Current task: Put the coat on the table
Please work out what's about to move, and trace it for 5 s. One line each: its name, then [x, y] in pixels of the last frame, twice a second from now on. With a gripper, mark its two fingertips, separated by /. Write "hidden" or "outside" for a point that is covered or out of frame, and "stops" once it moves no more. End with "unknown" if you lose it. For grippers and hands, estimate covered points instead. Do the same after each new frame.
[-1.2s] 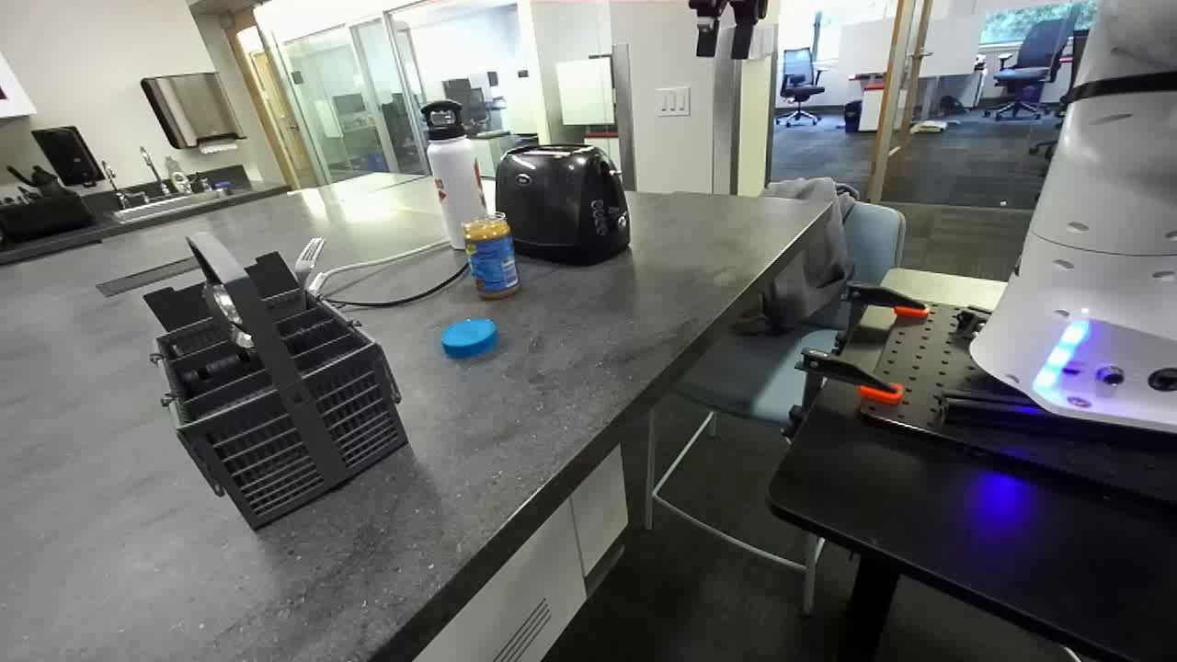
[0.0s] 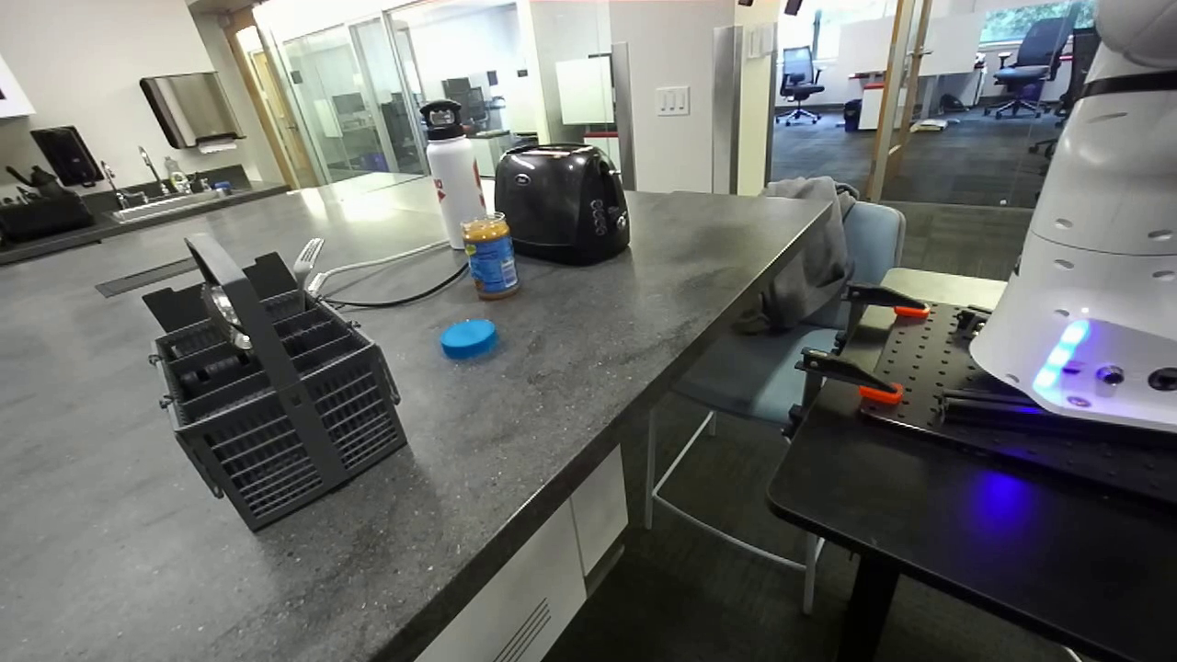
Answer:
gripper: [788, 15]/[747, 5] [825, 29]/[782, 18] [820, 41]/[776, 32] [827, 63]/[785, 50] [832, 126]/[793, 116] [834, 145]/[796, 137] [831, 163]/[793, 155] [833, 186]/[797, 179] [834, 199]/[804, 194] [822, 195]/[810, 193] [814, 185]/[807, 184]

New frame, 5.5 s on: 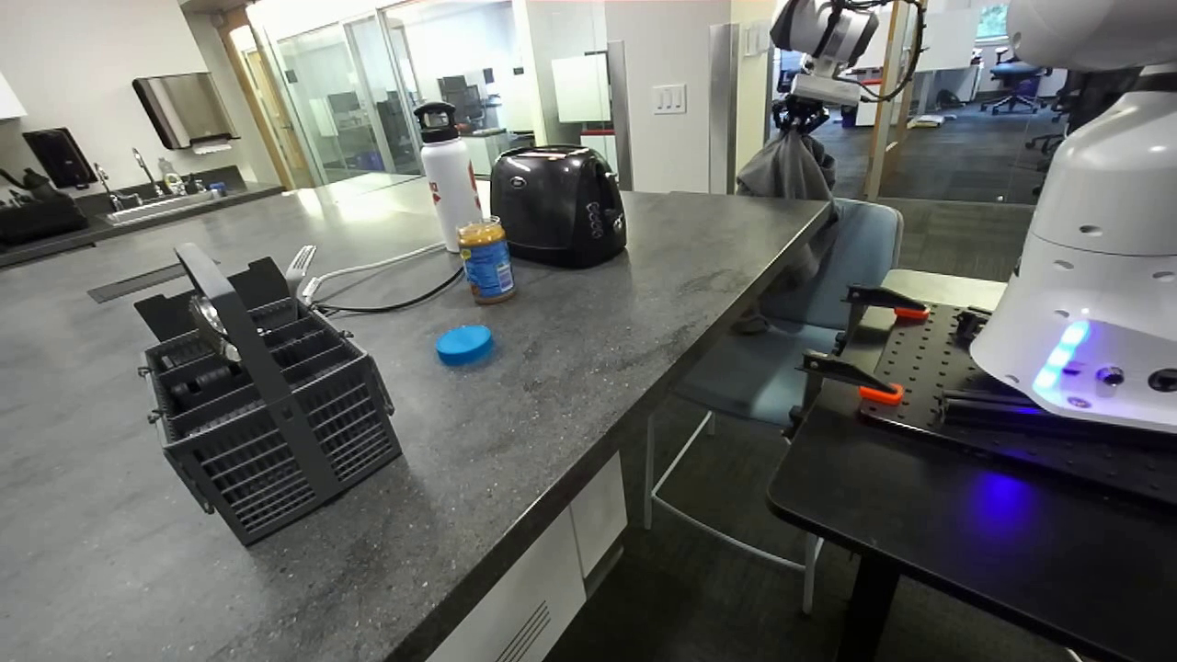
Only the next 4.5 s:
gray coat: [783, 221] [758, 184] [741, 143] [738, 123] [715, 90] [696, 50] [695, 77] [702, 117] [713, 149] [724, 182]
gripper: [788, 145]/[781, 144] [757, 111]/[750, 109] [734, 64]/[728, 61] [736, 55]/[731, 51] outside outside outside [704, 6]/outside [726, 88]/[721, 83] [745, 131]/[737, 126]

